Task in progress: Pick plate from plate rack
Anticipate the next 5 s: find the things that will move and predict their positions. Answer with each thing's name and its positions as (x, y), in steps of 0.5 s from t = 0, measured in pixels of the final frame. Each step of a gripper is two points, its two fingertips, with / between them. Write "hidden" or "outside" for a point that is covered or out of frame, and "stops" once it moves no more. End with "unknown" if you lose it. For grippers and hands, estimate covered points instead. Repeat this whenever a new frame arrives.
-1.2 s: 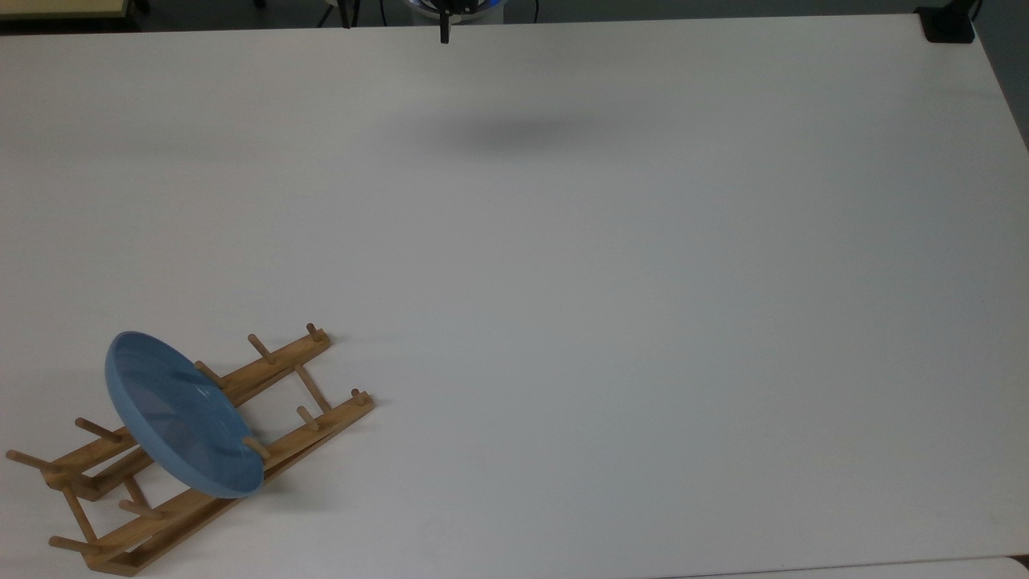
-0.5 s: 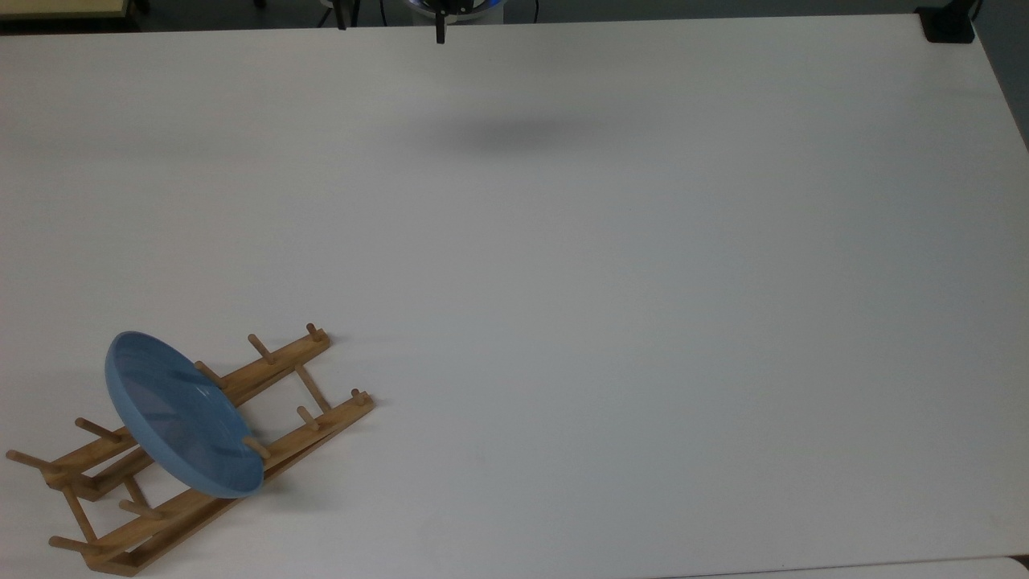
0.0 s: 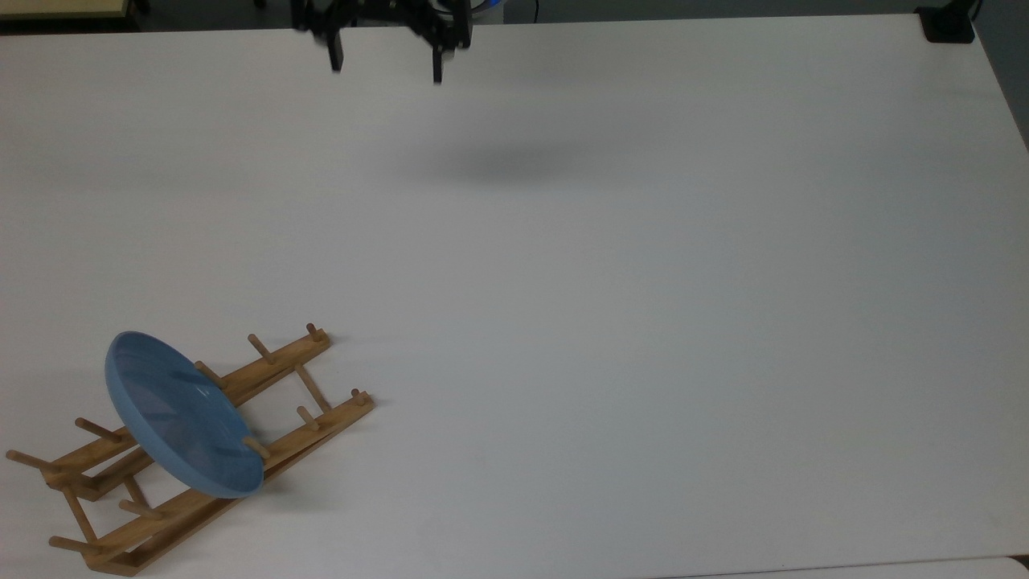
blue plate: (185, 415) (185, 415) (185, 415) (185, 415) (185, 415) (182, 414) (177, 420) (164, 429) (180, 393) (258, 332) (399, 238)
gripper: (340, 68)/(433, 78) (239, 191)/(333, 209) (126, 294)/(214, 317) (93, 353)/(143, 368) (89, 362)/(128, 374) (78, 359)/(119, 372) (88, 361)/(111, 368) (93, 361)/(102, 364) (46, 315)/(53, 317) (162, 291)/(166, 293) (312, 239)/(316, 239)

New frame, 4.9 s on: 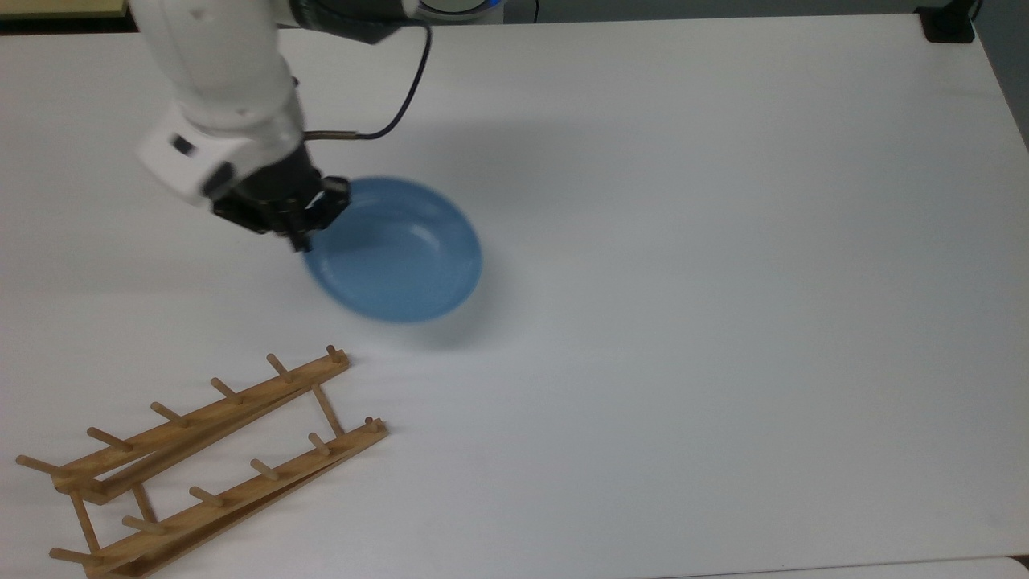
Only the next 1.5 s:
blue plate: (392, 249) (440, 177) (451, 183) (453, 186)
gripper: (296, 247)/(300, 246) (376, 219)/(378, 216) (400, 225)/(411, 216) (386, 221)/(455, 195)

